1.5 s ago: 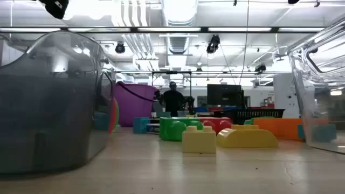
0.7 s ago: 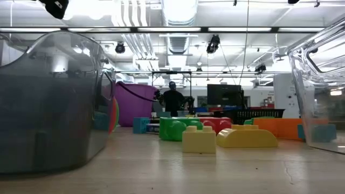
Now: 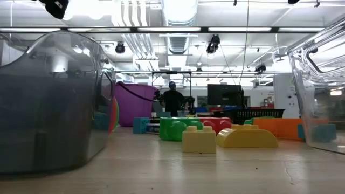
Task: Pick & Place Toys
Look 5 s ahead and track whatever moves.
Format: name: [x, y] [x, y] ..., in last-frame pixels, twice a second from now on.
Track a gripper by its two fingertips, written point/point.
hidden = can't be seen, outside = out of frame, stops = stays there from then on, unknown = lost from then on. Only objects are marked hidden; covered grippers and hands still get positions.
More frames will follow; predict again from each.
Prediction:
robot's left gripper: outside outside outside outside [83, 6]/[83, 6] [92, 23]/[91, 21] [101, 53]/[100, 45] [110, 69]/[109, 67] [109, 75]/[108, 75] [111, 78]/[112, 78] [115, 75]/[117, 74]
robot's right gripper: outside outside outside outside outside outside/[254, 6] [238, 60]/[235, 65] [229, 87]/[220, 91] [227, 108]/[213, 109] [226, 128]/[213, 125] [222, 132]/[217, 130]

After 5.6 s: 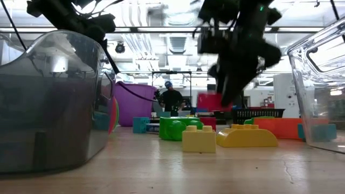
red rounded toy block: [214, 102] [221, 8] [267, 57] [314, 107] [332, 127] stops
robot's left gripper: [116, 74]/[118, 74] [117, 73]/[120, 72] [115, 82]/[117, 82] [115, 82]/[117, 82] [116, 81]/[118, 81] [117, 80]/[119, 80] [118, 79]/[121, 78] [123, 75]/[126, 71] [138, 52]/[135, 45] stops
robot's right gripper: [220, 103]/[216, 104] [230, 2]/[218, 13] outside outside [333, 66]/[329, 67] [309, 84]/[299, 83] [276, 91]/[269, 91] [293, 89]/[292, 93] [301, 89]/[312, 97] [294, 111]/[302, 113] [333, 111]/[342, 112]

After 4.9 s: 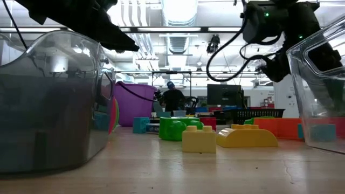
red rounded toy block: [332, 127] [332, 127] [331, 126] [313, 119] [229, 74] [279, 35] hidden hidden hidden hidden hidden
clear plastic bin: [325, 87] [325, 87] [325, 87] [325, 87] [325, 87] [325, 87] [330, 82] [336, 78] [342, 73] stops
robot's left gripper: [139, 50]/[134, 45] [139, 50]/[134, 46] [139, 50]/[134, 46] [139, 50]/[135, 46] [139, 49]/[135, 46] [142, 42]/[139, 38] [144, 37]/[142, 31] [144, 37]/[142, 31] [144, 38]/[142, 34] [143, 39]/[142, 34] [142, 43]/[140, 38]
robot's right gripper: [331, 109]/[340, 110] outside outside [294, 120]/[295, 119] [218, 69]/[218, 73] [276, 27]/[264, 39] outside outside outside/[306, 45] [265, 73]/[255, 72] [272, 101]/[254, 100]

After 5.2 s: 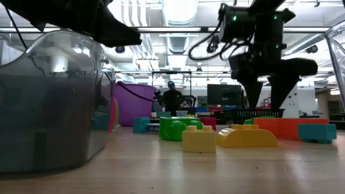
long green toy block: [264, 125] [264, 121] [264, 117] [254, 79] [256, 32] hidden hidden hidden hidden hidden hidden
robot's right gripper: [273, 113]/[253, 110] [272, 134]/[252, 130] [258, 123]/[256, 123] [240, 88]/[240, 88] [242, 30]/[242, 30] outside outside outside outside [334, 16]/[300, 31] [266, 66]/[259, 70]

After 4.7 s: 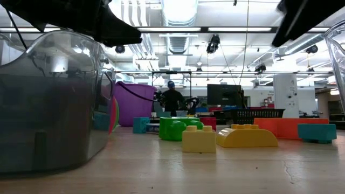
orange toy block: [291, 129] [291, 129] [291, 129] [288, 128] [282, 126] [272, 124] [264, 108] [259, 58] hidden hidden hidden
clear plastic bin: [342, 73] [342, 73] [342, 73] [342, 73] [342, 73] [342, 73] [342, 73] [342, 73] [342, 73] [341, 73] [332, 87]
robot's left gripper: [142, 41]/[141, 36] [142, 43]/[141, 38] [142, 43]/[141, 38] [141, 45]/[140, 40] [141, 45]/[140, 41] stops
robot's right gripper: [285, 42]/[272, 48] [267, 75]/[261, 79] [272, 95]/[265, 98] [278, 118]/[267, 119] [271, 126]/[258, 124] [269, 135]/[255, 132] [262, 132]/[256, 130] [233, 51]/[228, 56] outside outside outside

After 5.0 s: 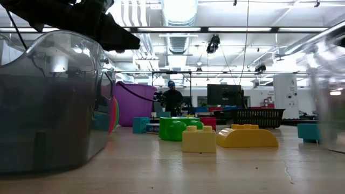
clear plastic bin: [332, 87] [321, 87] stops
robot's left gripper: [140, 48]/[140, 43] [140, 48]/[140, 43] [140, 48]/[140, 42] [148, 59]/[150, 54] [167, 64]/[172, 60] [193, 90]/[202, 91] [200, 110]/[210, 113] [201, 119]/[211, 123] [206, 119]/[208, 120] [206, 118]/[206, 118] [204, 111]/[207, 117]
robot's right gripper: outside outside/[316, 42] [270, 63]/[265, 59] [227, 40]/[225, 43] [261, 5]/[242, 21] [281, 18]/[260, 35] [278, 23]/[258, 39] [278, 21]/[258, 38] [278, 24]/[258, 40] stops

